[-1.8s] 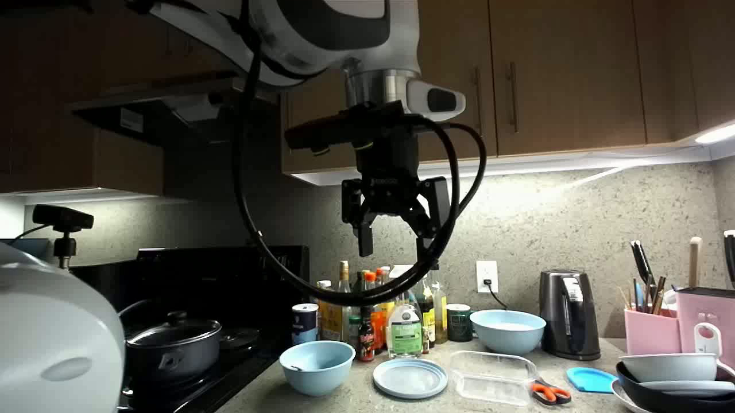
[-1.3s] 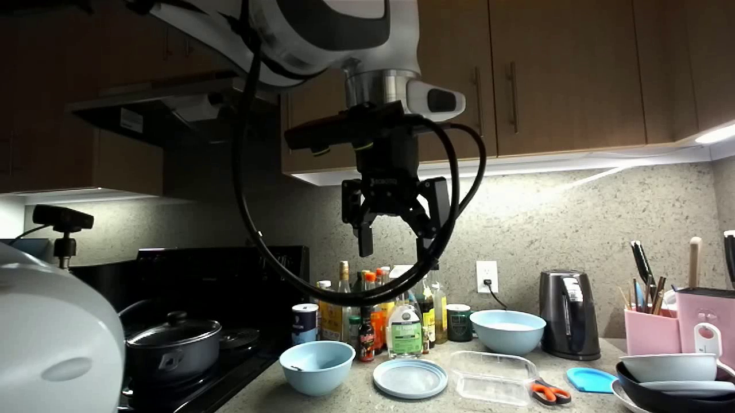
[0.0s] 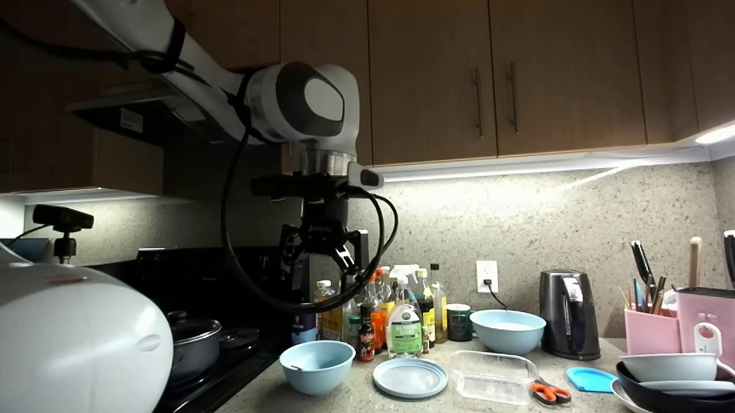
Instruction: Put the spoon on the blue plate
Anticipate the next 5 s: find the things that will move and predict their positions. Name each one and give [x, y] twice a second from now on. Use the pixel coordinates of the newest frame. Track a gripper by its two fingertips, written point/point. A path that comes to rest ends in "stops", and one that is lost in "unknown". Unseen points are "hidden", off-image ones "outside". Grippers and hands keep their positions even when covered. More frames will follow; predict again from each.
gripper: [345, 299]/[298, 291] [324, 317]/[283, 309] [332, 323]/[292, 316] [340, 308]/[301, 309] [334, 316]/[297, 322] [334, 325]/[299, 327] [348, 328]/[316, 332] [319, 360]/[286, 360] [321, 370]/[289, 369] [323, 363]/[297, 361] [331, 371]/[301, 367]

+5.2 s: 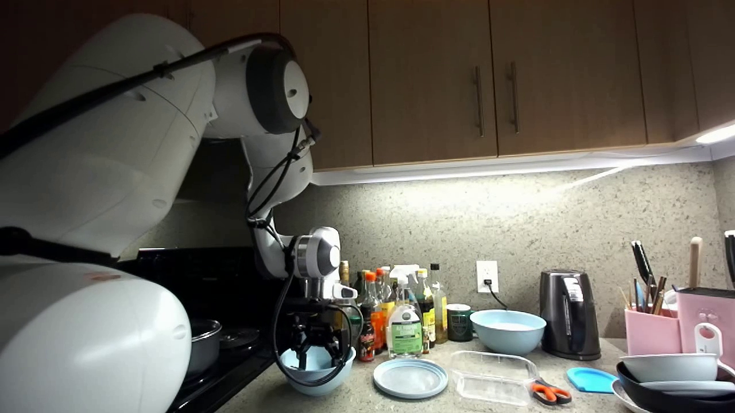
metal spoon: [308, 374] [308, 374] [308, 374] [310, 374] [310, 374] hidden hidden hidden [314, 334] [328, 325] [347, 313]
small light blue bowl: [317, 367] [317, 367] [317, 367] [317, 367] [317, 367] [324, 367] [332, 368] stops
gripper: [333, 375]/[304, 371] [330, 381]/[313, 378] [325, 377]/[322, 376] [323, 364]/[321, 364] [330, 368]/[315, 366] [345, 385]/[319, 380] [340, 387]/[326, 384] [335, 383]/[322, 381] [324, 352]/[311, 351] [340, 324]/[328, 325] [366, 322]/[354, 323]

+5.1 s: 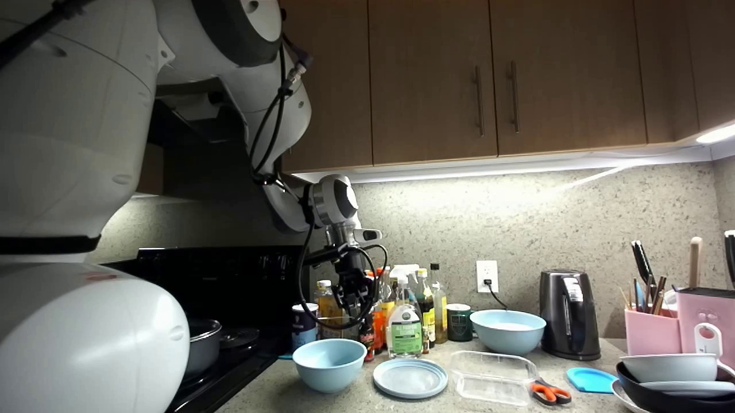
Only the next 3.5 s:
metal spoon: [353, 310] [367, 317] [381, 325] [393, 335] [404, 345] [415, 356] [413, 369] [411, 382]
gripper: [369, 325]/[357, 325] [374, 330]/[361, 330] [398, 340]/[385, 341] [405, 345]/[391, 346] [425, 358]/[411, 359] [426, 361]/[412, 362] [429, 372]/[414, 373] [437, 357]/[410, 360]

